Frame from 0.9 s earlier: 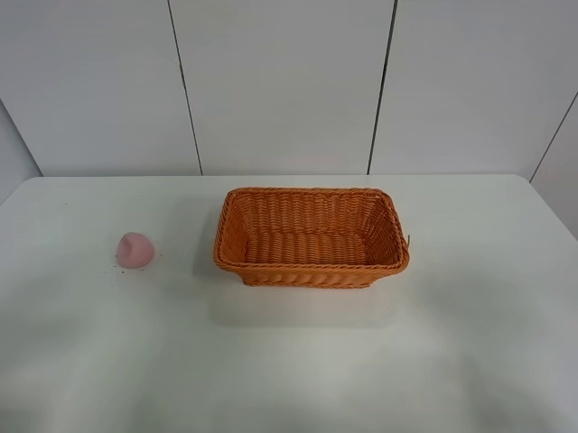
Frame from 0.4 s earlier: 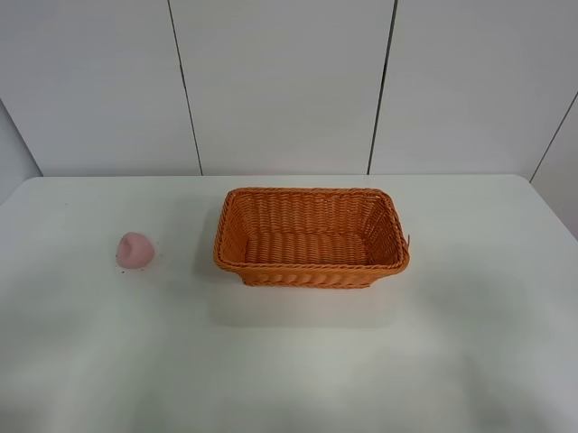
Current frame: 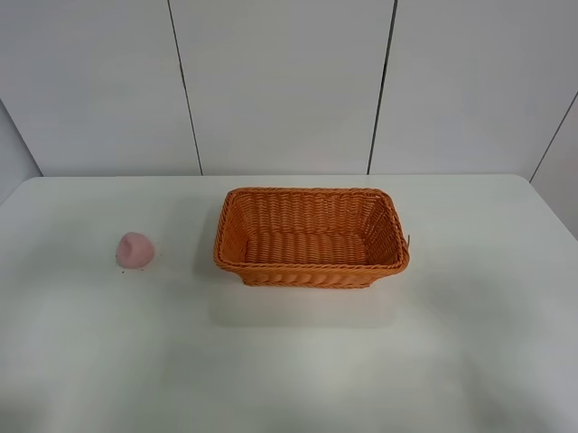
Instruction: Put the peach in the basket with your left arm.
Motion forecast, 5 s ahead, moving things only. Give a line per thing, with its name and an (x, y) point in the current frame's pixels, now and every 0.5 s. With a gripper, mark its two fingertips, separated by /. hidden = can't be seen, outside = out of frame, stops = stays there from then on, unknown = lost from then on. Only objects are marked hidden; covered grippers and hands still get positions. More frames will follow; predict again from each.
pink peach: (135, 251) (135, 251) (135, 251) (135, 251) (132, 242) (119, 207) (171, 167) (265, 201) (296, 231) (299, 245) (300, 253)
left gripper: outside (4, 227)/(77, 234) (88, 205)/(142, 207) (111, 242)/(158, 244) (116, 247)/(154, 248) (105, 206)/(124, 211) (157, 165)/(170, 172) (256, 198)/(264, 206) (282, 218)/(300, 233) (276, 219)/(310, 243) (247, 198)/(291, 222)

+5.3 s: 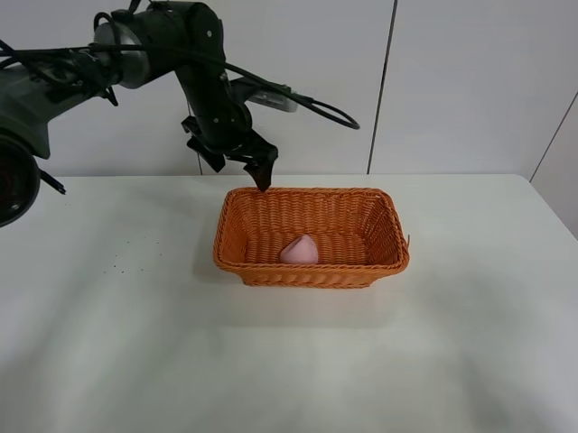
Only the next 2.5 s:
left gripper: (218, 171)/(263, 191) (140, 177)/(189, 188) (81, 193)/(135, 198) (32, 276)/(85, 280) (0, 384)/(15, 389) outside

